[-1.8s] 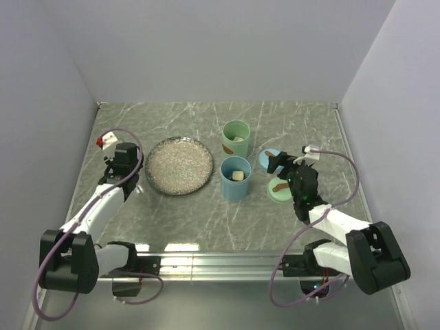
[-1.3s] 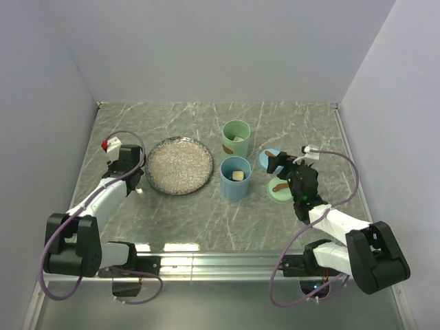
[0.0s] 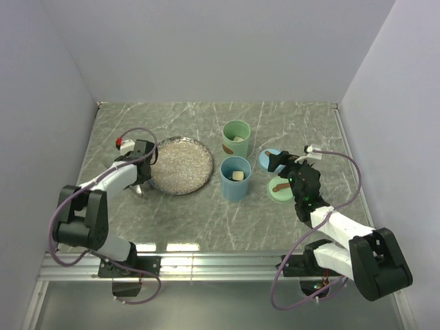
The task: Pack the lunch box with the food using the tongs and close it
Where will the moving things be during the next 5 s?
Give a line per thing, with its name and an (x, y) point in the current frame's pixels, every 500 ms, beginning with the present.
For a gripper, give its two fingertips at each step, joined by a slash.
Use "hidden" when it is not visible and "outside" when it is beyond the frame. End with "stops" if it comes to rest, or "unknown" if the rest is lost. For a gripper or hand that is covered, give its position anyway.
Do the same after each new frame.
blue lid with brown strap: (272, 160) (272, 160) (272, 160) (272, 160) (272, 160) (272, 160) (272, 160) (272, 160) (272, 159) (274, 151) (261, 150)
robot's left gripper: (125, 184)/(138, 179) (121, 178)/(135, 171) (126, 186)/(140, 181) (123, 171)/(138, 163) (139, 150)/(157, 143) (153, 144)/(174, 138) (148, 142)/(168, 136) (146, 142)/(167, 136) (145, 142)/(166, 135) (147, 141)/(168, 135) (162, 139)/(181, 139)
robot's right gripper: (271, 154)/(290, 158) (270, 154)/(290, 158) (271, 154)/(290, 157) (271, 154)/(290, 157) (271, 153)/(291, 157) (272, 147)/(293, 153) (268, 152)/(283, 154) (270, 158)/(281, 160) (274, 159)/(276, 159) (284, 157)/(284, 157) (267, 150)/(267, 150)

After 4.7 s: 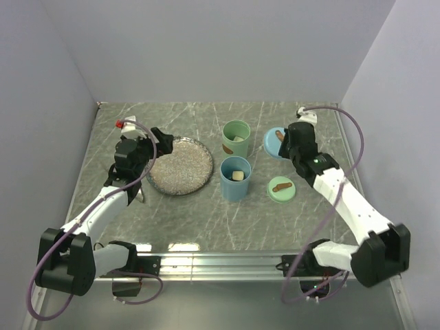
blue lid with brown strap: (278, 142) (251, 152) (243, 146) (238, 159) (235, 168) stops
robot's left gripper: (152, 140)/(172, 136) (167, 140)/(185, 142) (181, 139)/(198, 144) (187, 141)/(204, 147) (196, 144)/(212, 150) (203, 148)/(219, 156) (205, 151)/(221, 158) (204, 151)/(220, 159) (204, 151)/(220, 158) (203, 150)/(219, 157) (195, 143)/(213, 148)
robot's right gripper: (284, 145)/(284, 145) (259, 159)/(259, 159) (250, 145)/(250, 145) (240, 158)/(240, 158) (240, 166)/(240, 166) (240, 167)/(240, 167) (239, 167)/(239, 167) (233, 168)/(241, 165) (234, 168)/(247, 163) (251, 160)/(266, 157) (269, 184)/(283, 185)

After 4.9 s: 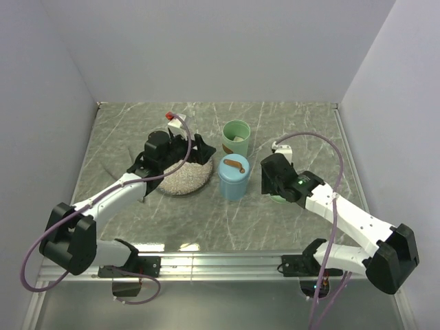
green lid with brown strap: (281, 189) (281, 189) (281, 189) (282, 190) (282, 186) (281, 165) (259, 131) (240, 117) (238, 123) (236, 127) (233, 131)
robot's left gripper: (197, 143)/(215, 149) (192, 144)/(210, 149) (188, 143)/(206, 148) (186, 143)/(203, 147) (185, 141)/(202, 145) (184, 141)/(202, 145) (180, 142)/(198, 144) (176, 137)/(194, 138) stops
robot's right gripper: (265, 185)/(280, 185) (272, 181)/(284, 183) (274, 184)/(285, 186) (279, 184)/(281, 185) (282, 185)/(282, 185) (281, 162)/(281, 162) (266, 113)/(266, 113) (239, 112)/(239, 112) (237, 118)/(237, 118) (232, 122)/(232, 122) (229, 127)/(229, 127)

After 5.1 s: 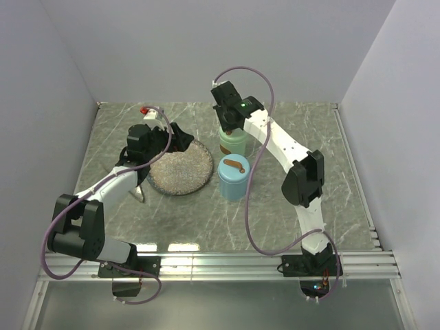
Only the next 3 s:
robot's left gripper: (176, 136)/(193, 137) (176, 137)/(193, 138) (176, 138)/(193, 139) (176, 138)/(193, 138) (159, 137)/(177, 135) (129, 140)/(149, 131) (124, 142)/(146, 134)
robot's right gripper: (229, 127)/(229, 127) (229, 128)/(229, 128) (226, 129)/(230, 128) (223, 130)/(232, 128) (238, 124)/(256, 121) (282, 142)/(298, 145) (288, 137)/(305, 141)

